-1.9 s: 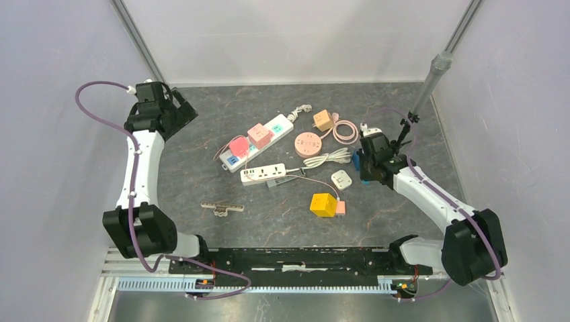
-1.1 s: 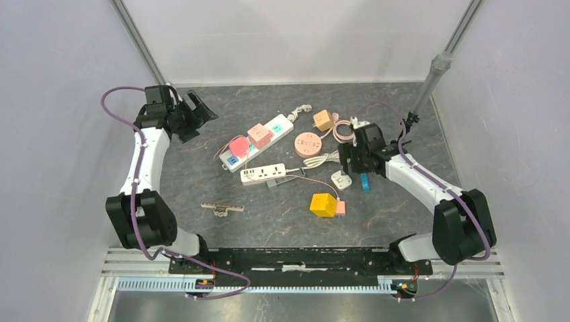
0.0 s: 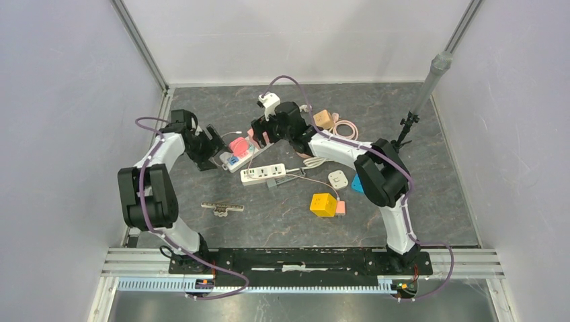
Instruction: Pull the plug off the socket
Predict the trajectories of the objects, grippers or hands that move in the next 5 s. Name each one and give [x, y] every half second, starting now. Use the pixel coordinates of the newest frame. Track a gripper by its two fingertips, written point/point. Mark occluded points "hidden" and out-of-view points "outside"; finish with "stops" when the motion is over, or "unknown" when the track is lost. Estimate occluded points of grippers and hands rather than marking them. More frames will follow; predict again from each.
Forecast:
light pink cube adapter: [259, 135] [259, 135] [259, 135] [259, 134] [260, 133] [261, 133] [264, 133] [262, 126] [266, 130] [281, 145] [284, 153]
robot's left gripper: [218, 166]/[232, 152] [217, 172]/[229, 162] [219, 172]/[229, 163] [220, 172]/[230, 163] [221, 172]/[232, 162] [224, 169]/[232, 162] [226, 169]/[234, 162] [226, 169]/[233, 162] [225, 167]/[233, 161] [216, 158]/[226, 151] [206, 150]/[226, 138]
robot's right gripper: [254, 137]/[271, 125] [253, 140]/[268, 129] [254, 138]/[266, 130] [251, 138]/[265, 128] [252, 137]/[264, 129] [252, 136]/[264, 128] [256, 137]/[268, 129] [252, 131]/[264, 123] [258, 130]/[270, 123] [276, 151]/[287, 143] [278, 155]/[291, 146]

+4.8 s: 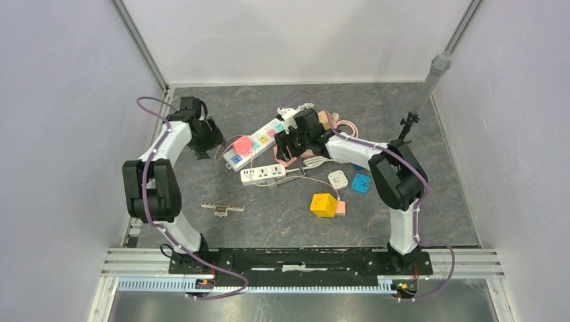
coral pink flat plug: [242, 145] [242, 145] [242, 146] [242, 147] [244, 146] [247, 146] [249, 145] [252, 145] stops
robot's left gripper: [210, 156]/[225, 146] [210, 137]/[230, 126] [239, 140]/[254, 135] [240, 144]/[251, 142] [238, 147]/[251, 148] [244, 150]/[248, 151] [244, 147]/[248, 148] [247, 147]/[251, 147] [253, 151]/[256, 151] stops
robot's right gripper: [278, 156]/[289, 148] [279, 140]/[294, 132] [280, 129]/[289, 128] [278, 132]/[288, 130] [282, 130]/[294, 130] [280, 129]/[292, 127] [280, 127]/[292, 123] [282, 126]/[292, 122] [273, 135]/[284, 131] [273, 134]/[282, 131] [271, 134]/[279, 131]

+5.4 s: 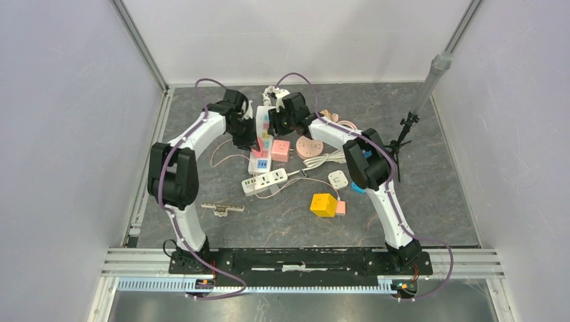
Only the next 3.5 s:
coral pink flat plug: [256, 146] [248, 138] [237, 140] [237, 151] stops
robot's left gripper: [257, 150]/[260, 149] [251, 142]/[255, 142] [235, 140]/[239, 139] [235, 156]/[243, 153] [218, 153]/[239, 145] [201, 126]/[225, 119] [177, 143]/[203, 135] unknown
robot's right gripper: [270, 134]/[277, 131] [269, 133]/[277, 130] [269, 133]/[280, 130] [276, 117]/[285, 115] [282, 114]/[294, 109] [333, 129]/[356, 123] [418, 136]/[451, 146] unknown

